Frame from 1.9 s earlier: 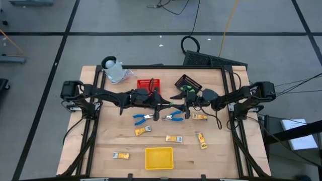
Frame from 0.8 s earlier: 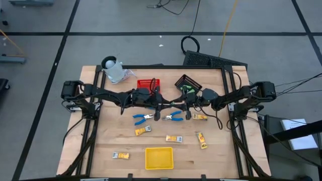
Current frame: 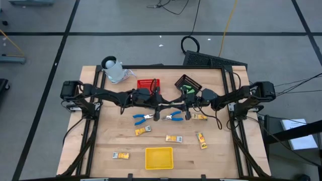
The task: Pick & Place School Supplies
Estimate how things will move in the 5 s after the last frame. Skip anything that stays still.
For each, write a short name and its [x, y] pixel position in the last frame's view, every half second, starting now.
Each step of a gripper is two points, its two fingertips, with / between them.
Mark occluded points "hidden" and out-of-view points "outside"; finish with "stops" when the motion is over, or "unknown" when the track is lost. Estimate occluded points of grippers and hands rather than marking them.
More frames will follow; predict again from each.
small green stick: [171, 104] [173, 104] [176, 94] [183, 88] [186, 87] stops
robot's left gripper: [171, 103]/[171, 106] [169, 99]/[169, 111] [159, 101]/[159, 114] [159, 97]/[159, 110] [160, 95]/[161, 107] [159, 95]/[161, 106] [160, 96]/[162, 108] [159, 94]/[160, 106] [138, 94]/[139, 104] [135, 101]/[136, 110] [135, 102]/[136, 111]
robot's right gripper: [170, 105]/[170, 102] [170, 105]/[170, 102] [171, 93]/[172, 91] [181, 82]/[181, 81] [187, 83]/[188, 81] [189, 84]/[190, 82] [188, 86]/[191, 82] [185, 85]/[188, 81] [180, 96]/[181, 90] [182, 116]/[182, 111] [188, 118]/[188, 113]

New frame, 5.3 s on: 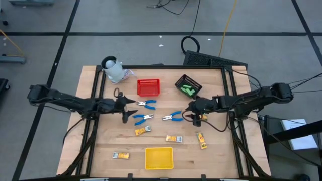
blue-handled pliers: [147, 104] [147, 104] [147, 104] hidden hidden hidden hidden [151, 88] [150, 89] stops
robot's left gripper: [136, 102]/[138, 110] [146, 102]/[148, 110] [149, 103]/[150, 112] [149, 106]/[150, 111] [150, 108]/[150, 109] [154, 108]/[154, 109] [155, 96]/[155, 97] [157, 89]/[157, 90] [155, 90]/[155, 92] [155, 84]/[157, 91] [152, 91]/[153, 98]

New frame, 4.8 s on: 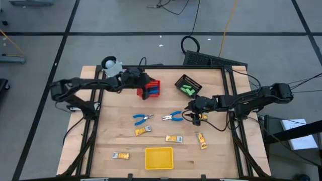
blue-handled pliers: [143, 118] [143, 118] [143, 118] [143, 118] [143, 118] [141, 118] [141, 109] [146, 92] [147, 88] stops
robot's left gripper: [155, 81]/[156, 89] [144, 101]/[145, 109] [138, 108]/[140, 116] [137, 112]/[139, 119] [139, 116]/[139, 117] [139, 116]/[139, 117] [138, 106]/[139, 106] [141, 89]/[141, 90] [143, 84]/[143, 85] [143, 82]/[144, 84] [144, 77]/[145, 84]

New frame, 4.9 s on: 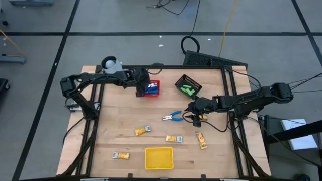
blue-handled pliers: [173, 117] [173, 117] [173, 117] [173, 117] [173, 117] [173, 117] [169, 118] [161, 112] [152, 91] [148, 87] [149, 86]
robot's left gripper: [143, 79]/[144, 85] [152, 83]/[153, 90] [148, 93]/[148, 101] [141, 100]/[141, 107] [139, 102]/[140, 109] [138, 101]/[139, 109] [138, 101]/[139, 108] [138, 101]/[139, 108] [135, 99]/[136, 107] stops
robot's right gripper: [184, 116]/[184, 111] [179, 117]/[179, 112] [174, 114]/[174, 108] [173, 110]/[173, 105] [174, 116]/[173, 111] [174, 117]/[174, 112] [172, 116]/[172, 115] [163, 112]/[163, 111] [154, 87]/[154, 86] [149, 85]/[149, 84] [152, 84]/[152, 83]

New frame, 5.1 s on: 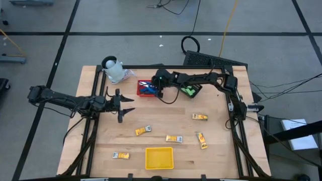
yellow glue packet: [200, 117] [200, 117] [200, 117] [200, 117] [200, 117] [200, 117] [200, 117] [200, 117] [199, 117] [198, 118] [192, 120]
robot's right gripper: [152, 84]/[152, 83] [152, 86]/[152, 82] [147, 102]/[147, 96] [165, 128]/[164, 122] [169, 122]/[169, 115] [172, 110]/[172, 103] [191, 112]/[192, 106] [197, 116]/[198, 110] [198, 121]/[199, 116] [197, 121]/[198, 116] [192, 122]/[192, 121]

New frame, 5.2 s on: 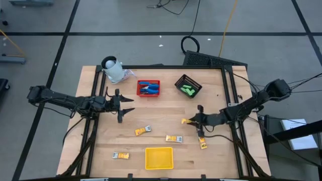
yellow glue packet: [189, 121] [176, 135] [163, 152] [164, 154] [165, 155] [166, 155] [161, 155] [157, 157] stops
robot's left gripper: [134, 101]/[135, 108] [134, 100]/[135, 108] [134, 99]/[135, 107] [134, 99]/[135, 106] [134, 99]/[135, 106] [134, 98]/[135, 106] [134, 98]/[135, 106] [134, 111]/[134, 118] [137, 121]/[139, 128] [140, 126]/[141, 133] [141, 126]/[142, 130]
robot's right gripper: [187, 123]/[187, 121] [174, 137]/[174, 135] [162, 154]/[161, 152] [162, 157]/[161, 156] [165, 162]/[162, 157] [163, 159]/[160, 153] [166, 157]/[163, 151] [176, 142]/[175, 136] [180, 138]/[180, 132] [184, 133]/[184, 127] [185, 133]/[185, 127]

